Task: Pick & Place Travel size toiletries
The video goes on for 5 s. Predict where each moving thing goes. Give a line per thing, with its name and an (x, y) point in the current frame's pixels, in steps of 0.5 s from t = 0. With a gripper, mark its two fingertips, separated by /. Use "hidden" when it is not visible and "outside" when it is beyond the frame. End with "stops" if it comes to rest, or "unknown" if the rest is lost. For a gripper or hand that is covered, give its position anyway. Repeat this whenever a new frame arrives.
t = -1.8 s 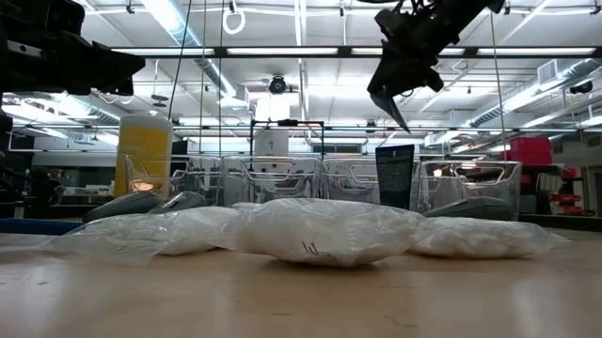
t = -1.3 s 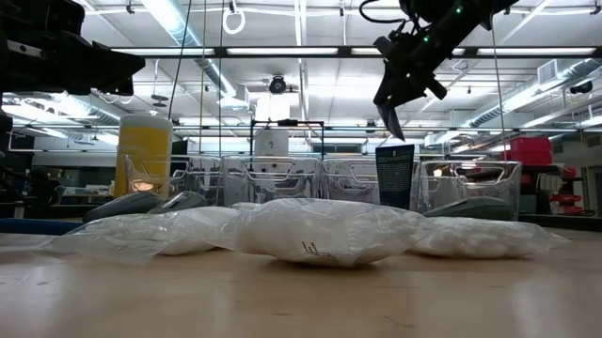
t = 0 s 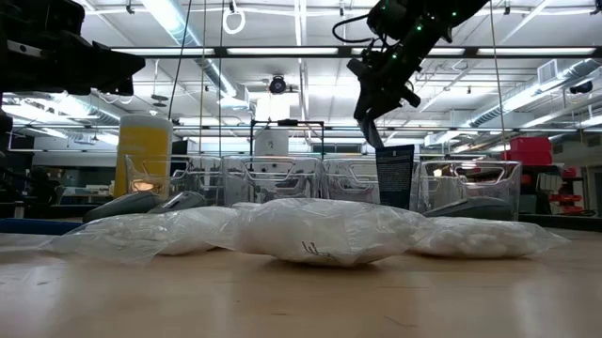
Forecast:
small grey tube: (373, 134) (373, 166) (373, 177) hidden hidden hidden hidden hidden hidden hidden hidden
robot's right gripper: (356, 117)/(365, 121) (355, 151)/(365, 153) (358, 167)/(368, 168) (357, 167)/(370, 170) (356, 161)/(371, 165) (355, 141)/(368, 146) (353, 119)/(360, 124) (354, 110)/(358, 115) (362, 95)/(364, 100) (387, 93)/(387, 99) (398, 101)/(397, 106)

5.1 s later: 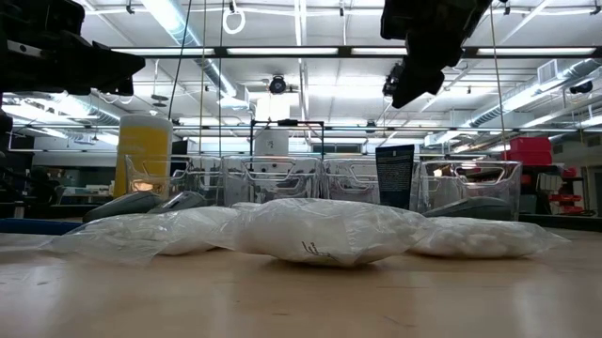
robot's right gripper: (398, 101)/(397, 106) (408, 130)/(406, 138) (397, 134)/(398, 143) (396, 137)/(400, 151) (397, 139)/(402, 153) (395, 151)/(399, 160) (399, 156)/(401, 162) (400, 159)/(402, 164) (400, 160)/(401, 163) (400, 161)/(401, 162) (395, 153)/(396, 154)

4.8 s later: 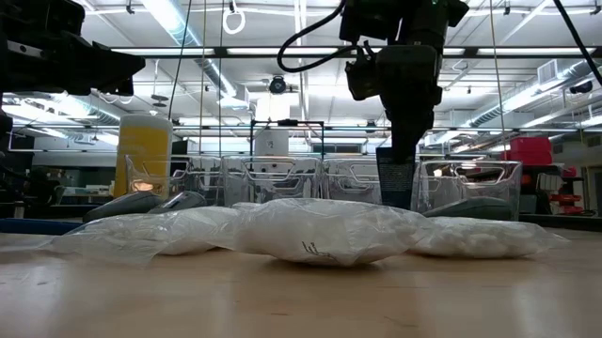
dark navy toiletry tube: (396, 181) (392, 176) (383, 151) (379, 133) (381, 127) (375, 118) (374, 117) (366, 135) (359, 152) (357, 157) (358, 179)
robot's right gripper: (400, 161)/(400, 162) (396, 151)/(396, 152) (386, 125)/(386, 127) (383, 107)/(384, 109) (382, 103)/(383, 104) (376, 90)/(377, 91) (380, 92)/(381, 93) (375, 103)/(375, 103) (359, 132)/(359, 132) stops

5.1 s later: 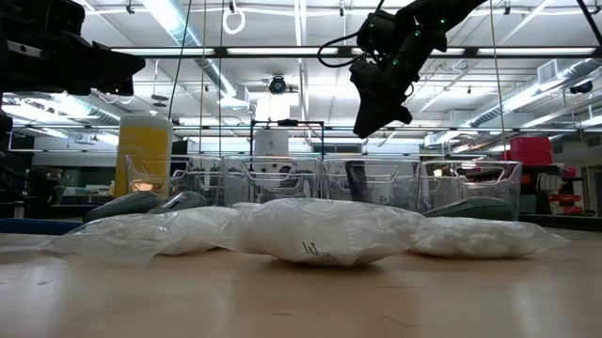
robot's right gripper: (356, 131)/(361, 136) (356, 129)/(361, 133) (363, 93)/(366, 99) (372, 86)/(373, 92) (392, 101)/(391, 108) (428, 130)/(420, 135) (447, 130)/(430, 138) (436, 120)/(415, 132) (450, 151)/(428, 157) (427, 141)/(407, 150) (385, 156)/(378, 163)

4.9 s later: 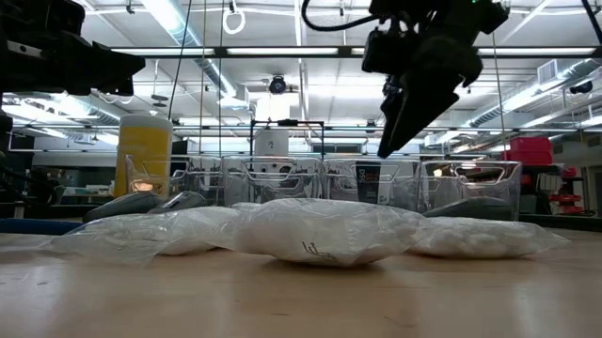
robot's right gripper: (393, 150)/(382, 157) (362, 179)/(362, 183) (352, 178)/(355, 183) (348, 200)/(353, 202) (349, 204)/(354, 205) (352, 203)/(355, 202) (353, 156)/(353, 160) (326, 119)/(323, 127) (293, 46)/(288, 45) (292, 44)/(290, 52) (313, 96)/(312, 109)

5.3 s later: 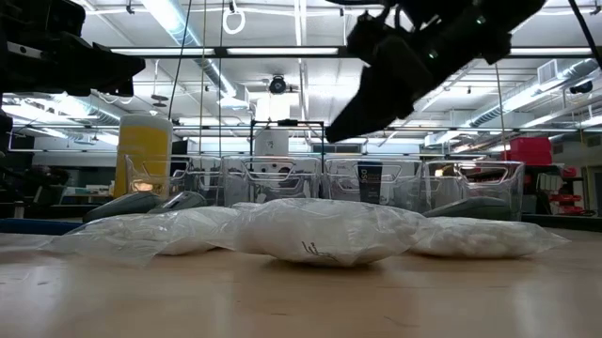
robot's right gripper: (331, 137)/(332, 141) (355, 159)/(357, 162) (355, 171)/(361, 172) (351, 184)/(361, 183) (353, 207)/(364, 204) (348, 211)/(362, 210) (353, 226)/(366, 222) (355, 227)/(364, 224) stops

